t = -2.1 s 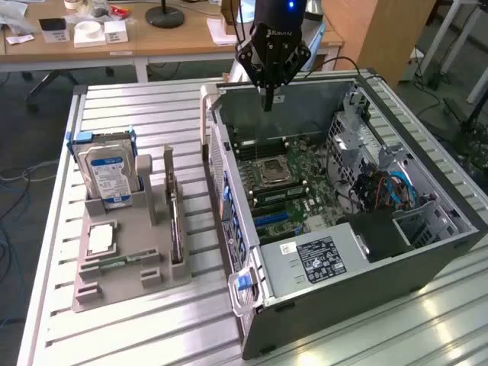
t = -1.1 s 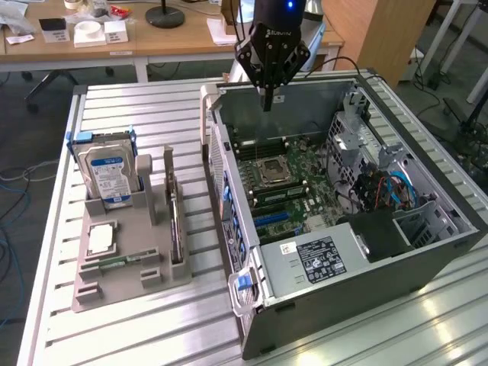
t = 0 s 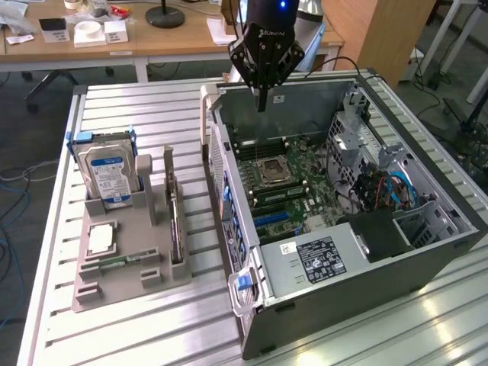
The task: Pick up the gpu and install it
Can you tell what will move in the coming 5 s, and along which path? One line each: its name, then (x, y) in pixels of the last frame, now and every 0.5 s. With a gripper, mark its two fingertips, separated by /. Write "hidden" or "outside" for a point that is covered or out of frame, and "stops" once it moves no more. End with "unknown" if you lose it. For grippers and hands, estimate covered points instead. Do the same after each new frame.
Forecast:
black two-finger gripper: (259, 111)/(264, 111) (256, 111)/(260, 111) (253, 112)/(257, 112) (249, 112)/(254, 112) (246, 113)/(251, 112) (243, 113)/(247, 112) (239, 113)/(244, 113) (236, 114)/(241, 113) (233, 114)/(237, 114) (229, 114)/(233, 114) (225, 115)/(230, 115)

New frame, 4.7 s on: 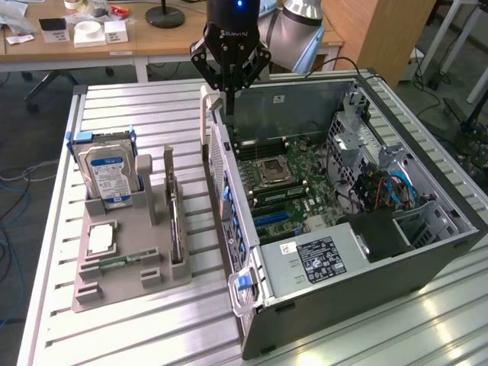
black two-finger gripper: (227, 114)/(232, 114) (224, 115)/(229, 115) (221, 115)/(226, 115) (218, 115)/(223, 115) (214, 116)/(219, 116) (210, 117)/(215, 116) (207, 117)/(212, 116) (204, 117)/(208, 117) (200, 117)/(204, 117) (195, 118)/(200, 118) (192, 119)/(196, 118)

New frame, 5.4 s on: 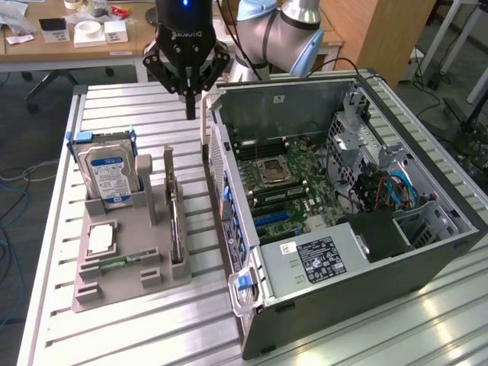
black two-finger gripper: (189, 119)/(194, 118) (185, 119)/(189, 119) (181, 120)/(185, 119) (177, 120)/(181, 120) (173, 121)/(178, 120) (169, 121)/(174, 121) (165, 122)/(170, 121) (162, 122)/(166, 121) (158, 123)/(162, 122) (154, 123)/(158, 122) (149, 124)/(154, 123)

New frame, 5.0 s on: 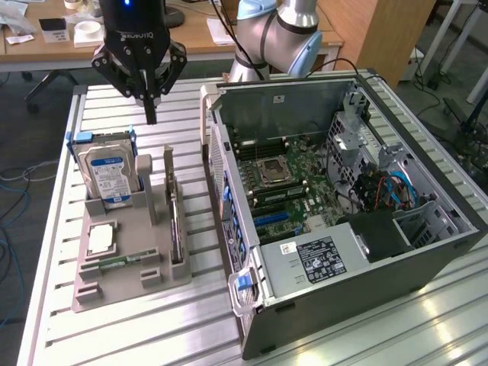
black two-finger gripper: (149, 124)/(154, 123) (148, 124)/(152, 123) (147, 125)/(152, 124) (147, 127)/(152, 126) (148, 132)/(154, 132) (151, 136)/(156, 135) (153, 137)/(158, 136) stops

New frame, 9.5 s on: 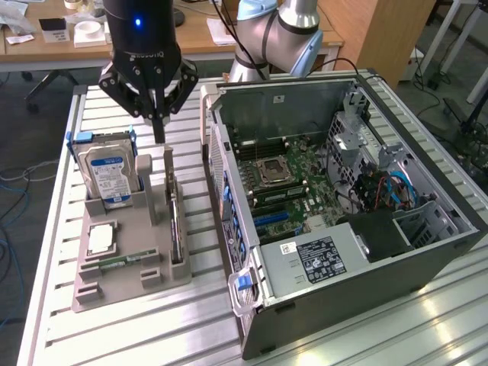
black two-finger gripper: (158, 143)/(163, 142) (158, 146)/(163, 146) (158, 149)/(163, 148) (158, 150)/(164, 149) (159, 150)/(164, 149) (159, 150)/(164, 149) (156, 151)/(167, 149) stops

